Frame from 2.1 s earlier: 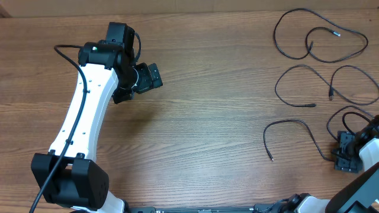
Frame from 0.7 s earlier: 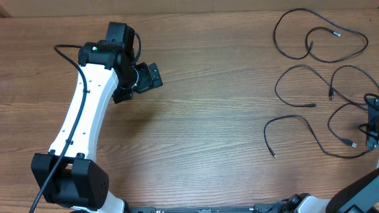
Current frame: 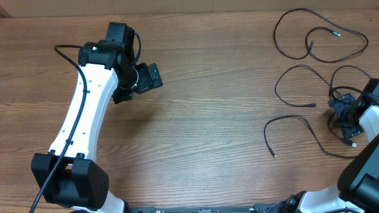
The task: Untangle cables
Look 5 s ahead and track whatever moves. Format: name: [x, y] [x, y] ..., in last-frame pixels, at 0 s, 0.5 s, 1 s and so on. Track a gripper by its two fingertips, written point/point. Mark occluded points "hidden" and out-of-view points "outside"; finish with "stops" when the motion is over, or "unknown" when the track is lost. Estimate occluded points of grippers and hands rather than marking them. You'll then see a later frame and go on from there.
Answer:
robot's right gripper: [333, 106]/[345, 127] [348, 95]/[359, 111] [346, 102]/[350, 109] [340, 106]/[345, 114] [343, 108]/[348, 115] [341, 107]/[346, 114] [347, 112]/[352, 120] [347, 113]/[356, 125] [346, 86]/[359, 108] [275, 92]/[293, 103] [258, 120]/[273, 125]

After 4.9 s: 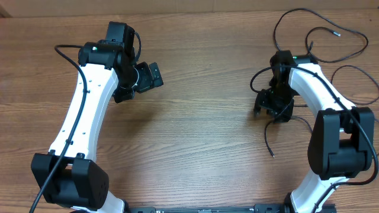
robot's right gripper: [256, 116]/[273, 121] [261, 127]/[269, 129] [262, 125]/[268, 127] [268, 124]/[273, 125] [271, 122]/[276, 124] [273, 114]/[293, 120] [283, 98]/[312, 110] [293, 118]/[326, 132] [286, 127]/[318, 141] stops

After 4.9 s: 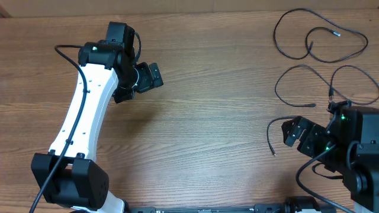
robot's right gripper: [285, 128]/[317, 141] [290, 133]/[322, 146] [304, 120]/[337, 130] [286, 115]/[319, 115] [278, 118]/[309, 115] [275, 117]/[306, 113] [272, 120]/[304, 117] stops

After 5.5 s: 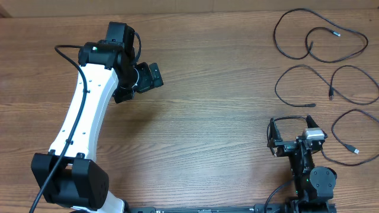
robot's left gripper: [133, 96]/[160, 84] [133, 96]/[160, 84] [130, 97]/[159, 85] [128, 94]/[157, 84] [113, 109]/[145, 102] [103, 118]/[136, 111] [101, 138]/[133, 133] [103, 141]/[134, 138] [107, 137]/[138, 136] [105, 133]/[138, 135] [98, 120]/[133, 123]

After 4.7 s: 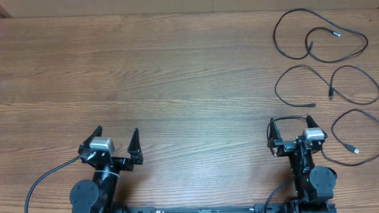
robot's left gripper: [102, 127]/[136, 129] [99, 117]/[134, 120] [97, 117]/[131, 118] [95, 127]/[127, 123] stops

